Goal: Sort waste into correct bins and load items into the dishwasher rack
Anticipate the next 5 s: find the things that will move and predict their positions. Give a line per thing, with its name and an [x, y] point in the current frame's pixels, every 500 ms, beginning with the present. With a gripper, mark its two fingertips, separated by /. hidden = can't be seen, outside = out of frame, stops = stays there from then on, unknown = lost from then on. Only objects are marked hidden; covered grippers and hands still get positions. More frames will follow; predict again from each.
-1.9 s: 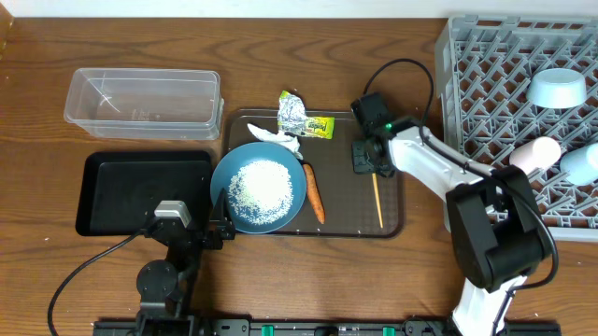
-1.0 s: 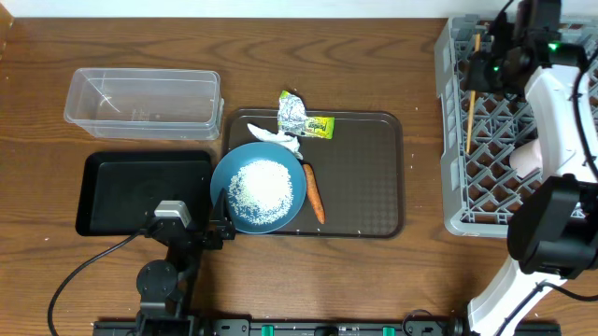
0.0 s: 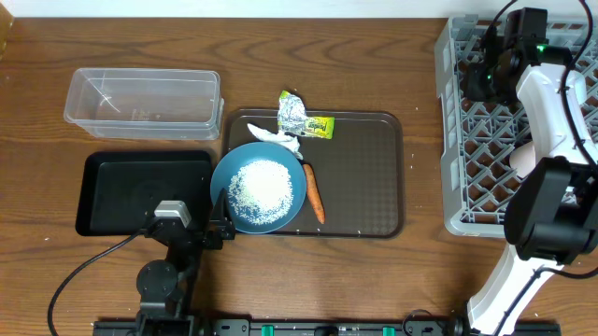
robot's left gripper: [179, 190]/[224, 191] [179, 190]/[224, 191] [179, 190]/[224, 191] [179, 190]/[224, 191] [179, 190]/[224, 191] [180, 191]/[225, 191] [180, 191]/[225, 191] [229, 201]/[250, 201] [230, 210]/[249, 202] [193, 186]/[235, 170] [236, 166]/[283, 161]
robot's right gripper: [465, 92]/[474, 93] [406, 78]/[446, 83] [330, 104]/[368, 97] [346, 106]/[390, 95] [348, 101]/[393, 90] stops

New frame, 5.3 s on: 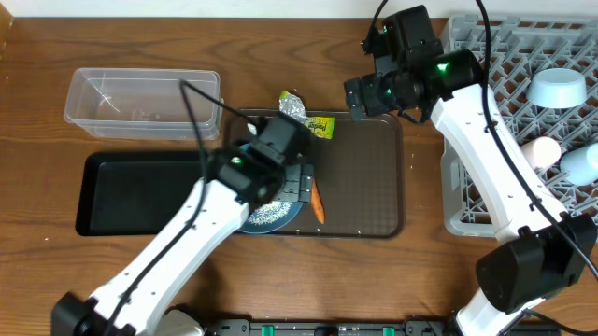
dark blue plate: [259, 188] [259, 188] [259, 188] [259, 188] [259, 188] [258, 187] [256, 184] [252, 180] [245, 187] [239, 180] [187, 160]
white rice: [261, 191] [261, 191] [261, 191] [261, 191] [261, 191] [260, 188] [260, 185] [256, 179] [248, 187] [245, 178] [187, 165]
robot's left gripper: [257, 176]/[304, 181] [265, 184]/[310, 190] [266, 183]/[310, 190] [274, 172]/[318, 178] [280, 189]/[316, 203] [278, 192]/[305, 204] [278, 201]/[298, 210] [289, 203]/[295, 205] [291, 204]/[292, 204] [290, 189]/[291, 190] [241, 158]/[243, 158]
robot's right gripper: [348, 101]/[393, 90] [347, 101]/[392, 91] [387, 91]/[434, 89] [448, 91]/[498, 98] stops

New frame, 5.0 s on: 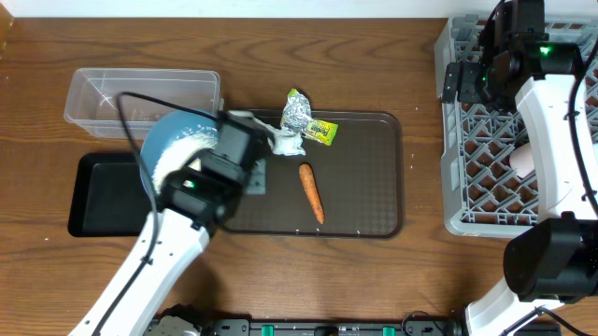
dark blue plate: [187, 160] [169, 159] [151, 158] [138, 153] [131, 156] [127, 162] [124, 169] [121, 176] [125, 175] [129, 174] [234, 150]
white rice: [187, 165] [170, 174] [153, 182] [139, 183] [135, 197] [139, 197] stops
robot's left gripper: [241, 158]/[243, 158] [194, 134]/[196, 134] [169, 129]/[169, 128] [136, 127]/[136, 126] [119, 130]/[118, 130] [98, 143]/[97, 142] [89, 151]/[88, 150] [95, 155]/[94, 154] [99, 156]/[99, 155] [122, 153]/[122, 152] [262, 143]/[263, 143]

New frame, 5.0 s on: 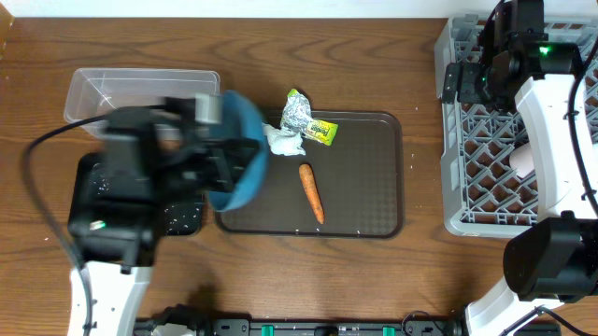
dark blue plate: [234, 150] [301, 145] [318, 153] [332, 157] [354, 155] [359, 154] [359, 154] [363, 151] [412, 112] [471, 64] hidden
robot's left gripper: [262, 143]/[263, 143] [357, 154]/[359, 154] [362, 164]/[364, 165] [353, 174]/[369, 183] [190, 164]/[238, 155] [159, 188]/[205, 165] stops
robot's right gripper: [447, 92]/[497, 98] [447, 92]/[497, 98] [447, 92]/[497, 98] [447, 92]/[497, 98] [419, 86]/[461, 100] [322, 127]/[363, 119] [307, 162]/[331, 156] [321, 161]/[321, 161] [311, 139]/[311, 139] [427, 51]/[427, 51] outside

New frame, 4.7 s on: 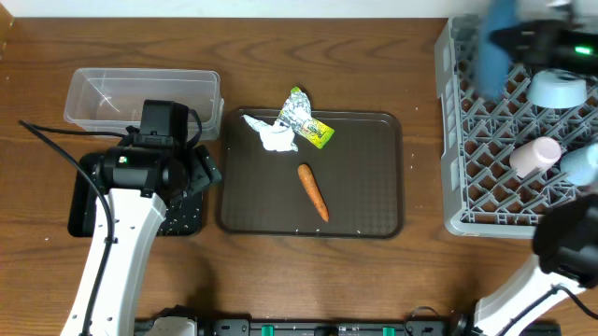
dark blue plate: [495, 45] hidden hidden hidden [594, 71] [595, 85] [594, 100] [591, 103] hidden hidden hidden
robot's right gripper: [497, 37]/[497, 37] outside outside outside outside outside outside outside outside outside outside

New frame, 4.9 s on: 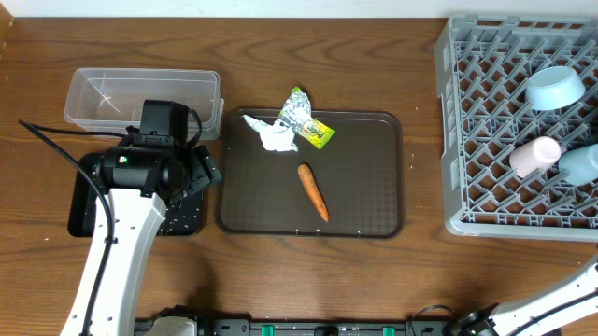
robot's right gripper: outside outside outside outside outside [593, 82]/outside outside [596, 123]/outside outside outside outside

